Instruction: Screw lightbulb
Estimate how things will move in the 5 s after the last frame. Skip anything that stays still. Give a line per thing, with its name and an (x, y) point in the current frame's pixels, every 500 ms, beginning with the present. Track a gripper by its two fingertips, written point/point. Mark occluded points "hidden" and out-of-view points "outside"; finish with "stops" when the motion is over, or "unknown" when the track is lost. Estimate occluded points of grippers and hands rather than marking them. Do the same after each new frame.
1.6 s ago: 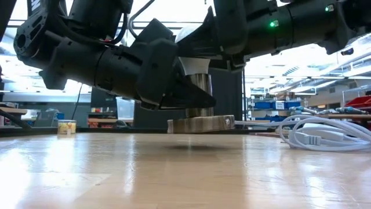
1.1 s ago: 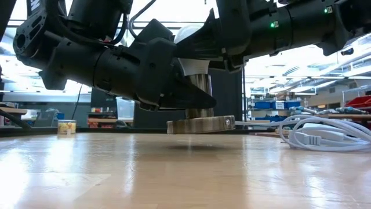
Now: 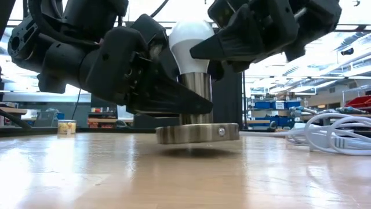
white lightbulb: (192, 45) (190, 47) (188, 49) (188, 46) (189, 43) (191, 40) (188, 44) (187, 44) (192, 37) (194, 33) (196, 28)
metal lamp base with socket: (197, 114) (196, 114) (196, 113) (195, 114) (193, 115) (192, 112) (192, 112) (195, 109) (201, 104) (201, 102) (202, 100)
robot's left gripper: (209, 114)/(211, 111) (207, 113)/(212, 109) (204, 110)/(211, 108) (202, 114)/(209, 112) (205, 118)/(207, 116) (207, 110)/(207, 107) (205, 111)/(208, 108) (203, 104)/(210, 103) (209, 101)/(215, 98) (212, 100)/(217, 98) (214, 100)/(217, 96)
robot's right gripper: (190, 53)/(173, 73) (178, 47)/(185, 63) (165, 58)/(180, 69) (164, 57)/(175, 64) (160, 49)/(160, 60) (181, 33)/(160, 52) (178, 52)/(175, 67) (180, 51)/(193, 64) (172, 44)/(179, 58) (172, 42)/(171, 52) (175, 35)/(168, 48)

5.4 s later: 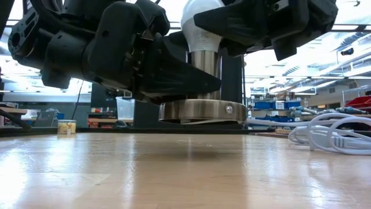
white lightbulb: (204, 20) (197, 34) (191, 47) (190, 49) (191, 55) (187, 53) (187, 46) (191, 45) (197, 62) (202, 72) (203, 74)
metal lamp base with socket: (203, 93) (200, 102) (197, 110) (195, 113) (194, 118) (192, 120) (188, 125) (191, 124) (198, 123) (203, 125) (204, 126)
coiled white power cord: (336, 134) (332, 134) (326, 134) (323, 134) (322, 134) (323, 134) (331, 135) (333, 135) (328, 135) (318, 134) (317, 134)
robot's left gripper: (217, 96)/(218, 89) (213, 104)/(216, 100) (204, 108)/(211, 107) (204, 111)/(211, 110) (202, 114)/(210, 114) (202, 116)/(209, 115) (205, 121)/(205, 120) (207, 119)/(205, 118) (208, 122)/(213, 120) (212, 124)/(217, 124) (212, 121)/(220, 122)
robot's right gripper: (191, 23)/(169, 40) (181, 46)/(175, 59) (184, 50)/(195, 63) (167, 65)/(185, 75) (155, 65)/(175, 71) (153, 61)/(168, 66) (155, 72)/(156, 78) (170, 75)/(156, 82) (208, 90)/(195, 96) (211, 76)/(210, 85) (209, 65)/(212, 77)

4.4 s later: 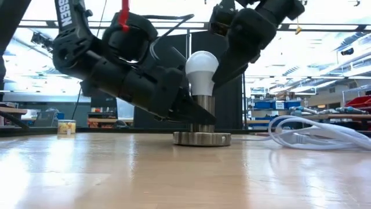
robot's left gripper: (210, 124)/(215, 123) (212, 122)/(219, 123) (209, 127)/(218, 129) (203, 122)/(209, 125) (191, 114)/(196, 116) (168, 118)/(169, 122) (163, 77)/(163, 78) (162, 90)/(164, 86) (193, 113)/(200, 111) (198, 114)/(207, 114) (205, 112)/(214, 112)
robot's right gripper: (214, 81)/(211, 90) (208, 64)/(211, 75) (213, 68)/(218, 79) (218, 69)/(224, 79) (223, 63)/(229, 73) (232, 56)/(236, 67) (232, 51)/(233, 62) (214, 53)/(216, 61) (217, 54)/(217, 64) (213, 65)/(215, 72) (206, 59)/(209, 68)

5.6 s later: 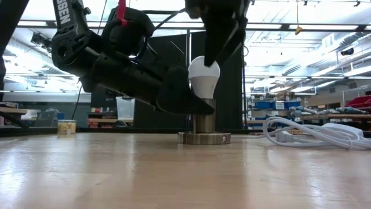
robot's right gripper: (207, 65)/(215, 71) (199, 73)/(208, 78) (192, 84)/(200, 89) (192, 86)/(201, 92) (201, 86)/(193, 89) (208, 90)/(184, 83) (206, 65)/(192, 68) (208, 69)/(216, 75) (204, 84)/(216, 91) (227, 89)/(229, 86) (220, 87)/(220, 83)

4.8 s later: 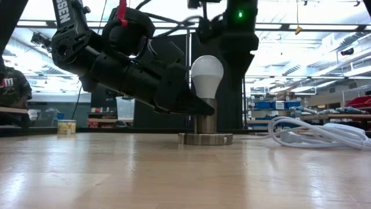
white lightbulb: (207, 75) (207, 76) (206, 76) (206, 75) (206, 75) (206, 75) (206, 74) (206, 74) (207, 76) (228, 114) (244, 127)
robot's right gripper: (235, 91)/(236, 85) (209, 92)/(213, 86) (230, 99)/(232, 87) (206, 82)/(206, 79) (236, 94)/(234, 84) (211, 85)/(211, 78) (227, 91)/(223, 88) (224, 92)/(222, 80) (212, 84)/(208, 82) (243, 95)/(233, 85) (261, 102)/(258, 98)

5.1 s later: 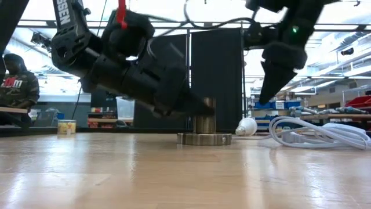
white lightbulb: (246, 127) (247, 127) (248, 127) (251, 127) (254, 127) (254, 127) (256, 126) (261, 125) (241, 127) (235, 127) (235, 127)
robot's left gripper: (204, 120)/(213, 119) (199, 89)/(211, 83) (215, 80)/(225, 76) (237, 103)/(248, 102) (239, 115)/(252, 114) (240, 125)/(252, 125) (238, 133)/(244, 134) (246, 137)/(246, 137) (250, 115)/(256, 115) (264, 75)/(269, 74) outside
robot's right gripper: (261, 104)/(262, 100) (257, 96)/(271, 95) (256, 83)/(270, 82) (261, 87)/(277, 84) (249, 85)/(264, 85) (242, 79)/(257, 80) (238, 73)/(252, 76) (238, 79)/(253, 84) (250, 87)/(263, 90) (242, 108)/(254, 112) (240, 120)/(253, 120)

